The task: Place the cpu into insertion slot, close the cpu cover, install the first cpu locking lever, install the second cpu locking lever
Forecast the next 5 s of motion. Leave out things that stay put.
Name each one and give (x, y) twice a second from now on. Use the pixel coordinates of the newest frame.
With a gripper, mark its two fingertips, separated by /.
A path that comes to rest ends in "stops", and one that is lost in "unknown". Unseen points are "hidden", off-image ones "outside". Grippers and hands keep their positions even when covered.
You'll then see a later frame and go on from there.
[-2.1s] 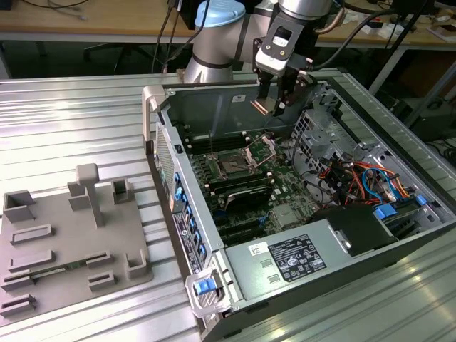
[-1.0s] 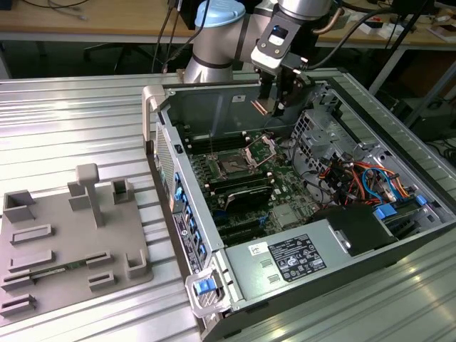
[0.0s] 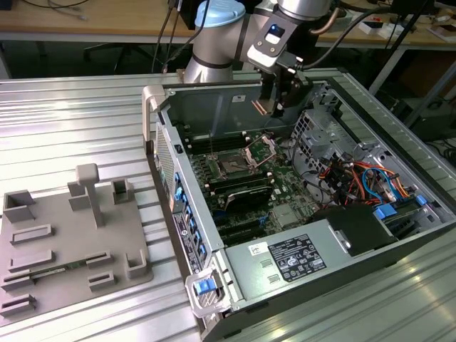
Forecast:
gripper: (276, 115)/(265, 99) (276, 115)/(265, 100) (275, 116)/(266, 100) (275, 118)/(267, 102) (275, 120)/(267, 104) (276, 120)/(267, 104) (276, 120)/(267, 104) (275, 121)/(267, 105) stops

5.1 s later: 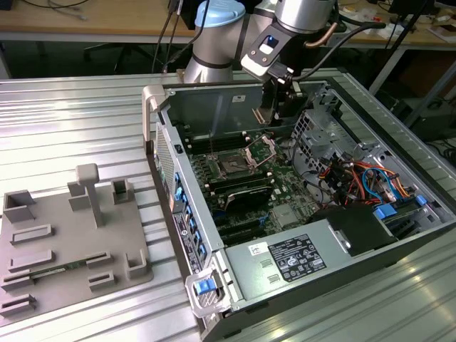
square cpu chip: (264, 115) (263, 115) (263, 117) (263, 117) (263, 118) (263, 119) (261, 121) (259, 125) (256, 128) (251, 129) (246, 130)
gripper: (274, 124)/(266, 108) (274, 125)/(266, 109) (274, 126)/(266, 110) (274, 127)/(266, 111) (274, 127)/(266, 111) (274, 127)/(265, 111) (271, 131)/(264, 115) (270, 134)/(261, 118) (267, 137)/(257, 121) (255, 140)/(246, 124) (251, 138)/(243, 123)

